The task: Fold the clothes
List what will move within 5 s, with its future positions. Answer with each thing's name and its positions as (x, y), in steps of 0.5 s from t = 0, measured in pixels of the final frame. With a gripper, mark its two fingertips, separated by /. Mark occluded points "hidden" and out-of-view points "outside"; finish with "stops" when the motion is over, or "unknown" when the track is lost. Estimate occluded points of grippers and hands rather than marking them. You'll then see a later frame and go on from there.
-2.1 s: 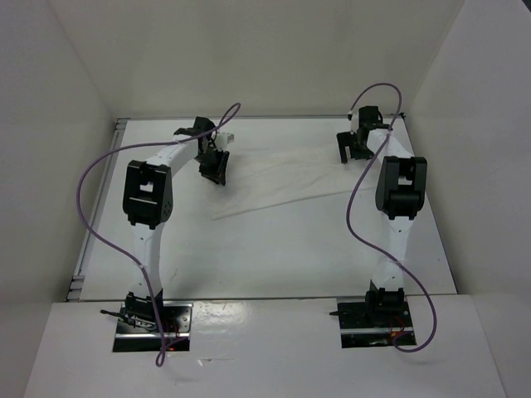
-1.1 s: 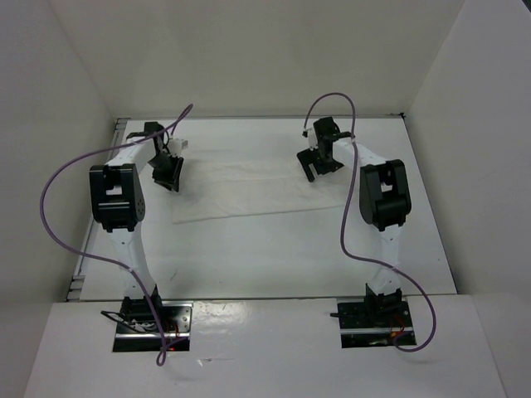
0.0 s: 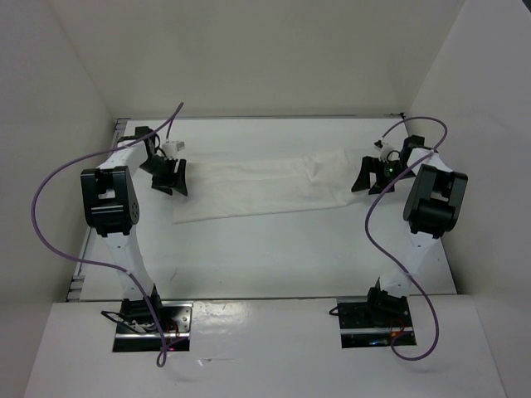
white cloth garment: (267, 187) (267, 187) (267, 187) (267, 187) (266, 187) (269, 186) (294, 183) (294, 179) (286, 180) (278, 181) (269, 181)
robot's left gripper: (173, 194)/(187, 194) (174, 197)/(187, 197) (173, 197)/(186, 197) (172, 198)/(186, 198) (172, 198)/(186, 198) (172, 198)/(185, 198) (176, 194)/(189, 194) (181, 193)/(193, 193) (184, 193)/(196, 193) (185, 195)/(196, 195) (176, 195)/(188, 195)
robot's right gripper: (352, 190)/(368, 193) (348, 177)/(362, 181) (335, 173)/(348, 175) (337, 173)/(343, 174) (329, 168)/(331, 168) (338, 167)/(338, 167) (372, 167)/(372, 167) (360, 145)/(361, 145) (332, 138)/(333, 138) (308, 144)/(308, 144) (272, 140)/(273, 140)

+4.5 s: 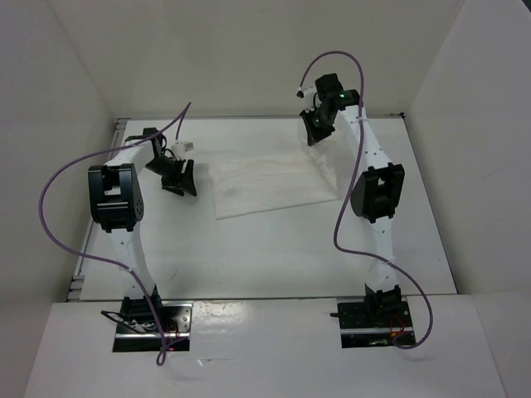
white cloth garment: (278, 181) (269, 181) (260, 182) (253, 184) (249, 187) stops
robot's left gripper: (185, 195)/(196, 195) (177, 195)/(189, 195) (169, 197)/(182, 197) (167, 200)/(180, 200) (166, 202)/(180, 202) (165, 202)/(179, 202) (166, 208)/(180, 207) (166, 210)/(179, 209) (161, 211)/(175, 210) (159, 212)/(173, 212) (159, 216)/(173, 214)
robot's right gripper: (310, 144)/(310, 144) (275, 140)/(275, 140) (252, 150)/(252, 150) (236, 163)/(237, 163) (218, 177)/(222, 174) (218, 181)/(225, 171) (253, 167)/(262, 159) (246, 170)/(253, 163) (240, 183)/(247, 175) (236, 185)/(238, 182) (234, 187)/(234, 187)

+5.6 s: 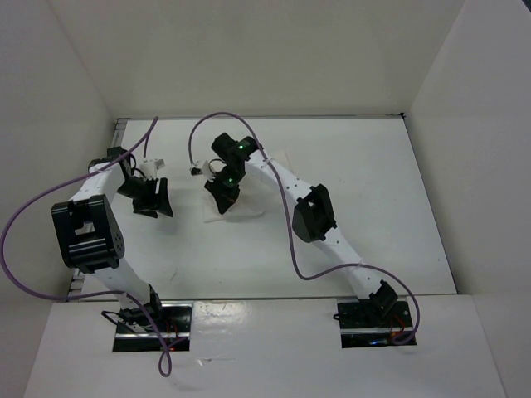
robot's left gripper: (158, 216)/(172, 215) (160, 217)/(174, 216) (163, 203)/(175, 201) (194, 178)/(200, 178) (198, 169)/(205, 171) (204, 176)/(210, 177) (206, 165)/(206, 165) (204, 140)/(204, 140) (179, 155)/(190, 155) (205, 178)/(216, 179) (200, 183)/(211, 183)
robot's right gripper: (221, 213)/(221, 213) (223, 226)/(225, 219) (242, 196)/(246, 189) (298, 197)/(306, 192) (310, 192)/(318, 187) (311, 192)/(319, 187) (311, 192)/(319, 187) (312, 192)/(320, 187) (310, 191)/(321, 184) (304, 185)/(314, 179) (303, 187)/(313, 181)

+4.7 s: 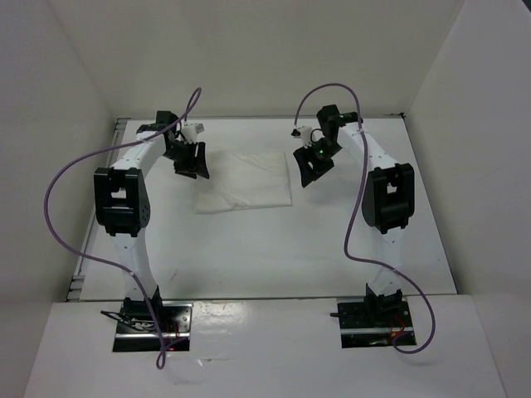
robot's left gripper: (198, 178)/(210, 177) (202, 184)/(213, 183) (203, 188)/(207, 188) (202, 186)/(202, 186) (194, 198)/(194, 198) (185, 202)/(197, 202) (189, 161)/(199, 161) (193, 166)/(201, 166) (194, 169)/(201, 169) (197, 168)/(198, 168) (192, 165)/(192, 165)

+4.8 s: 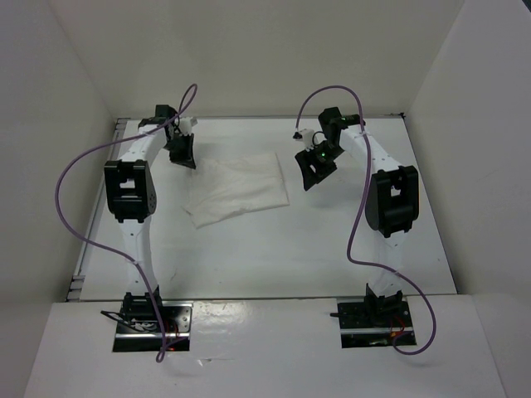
robot's left gripper: (195, 167)/(195, 167) (185, 172)/(185, 172) (175, 176)/(189, 175) (171, 200)/(189, 199) (180, 210)/(196, 209) (198, 213)/(212, 214) (199, 215)/(205, 216) (198, 217)/(204, 217) (196, 220)/(200, 220) (194, 223)/(201, 223) (193, 185)/(209, 187)
robot's right gripper: (305, 189)/(315, 183) (304, 189)/(315, 183) (302, 188)/(312, 181) (284, 186)/(294, 179) (277, 191)/(286, 183) (278, 187)/(288, 180) (275, 191)/(287, 184) (275, 201)/(287, 193) (277, 198)/(291, 190) (281, 199)/(295, 190) (289, 199)/(306, 185)

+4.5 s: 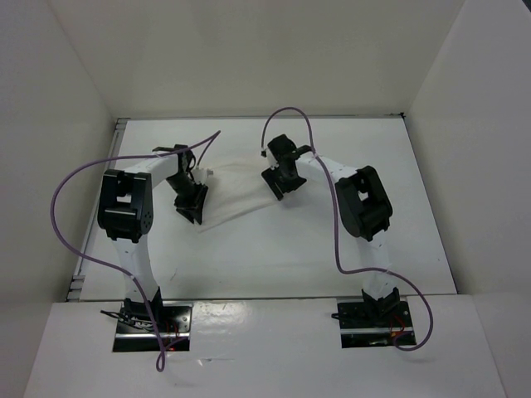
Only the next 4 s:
robot's left gripper: (194, 223)/(200, 223) (191, 189)/(208, 191) (244, 184)/(252, 184) (255, 192)/(258, 186) (246, 181)/(251, 178) (152, 163)/(174, 163) (116, 210)/(139, 202) (102, 214)/(125, 204) (103, 215)/(126, 205)
robot's right gripper: (280, 199)/(295, 189) (288, 201)/(304, 188) (340, 177)/(363, 170) (343, 188)/(367, 182) (342, 189)/(365, 182) (351, 187)/(377, 184) (367, 192)/(393, 194) (374, 193)/(400, 194) (374, 193)/(400, 194)

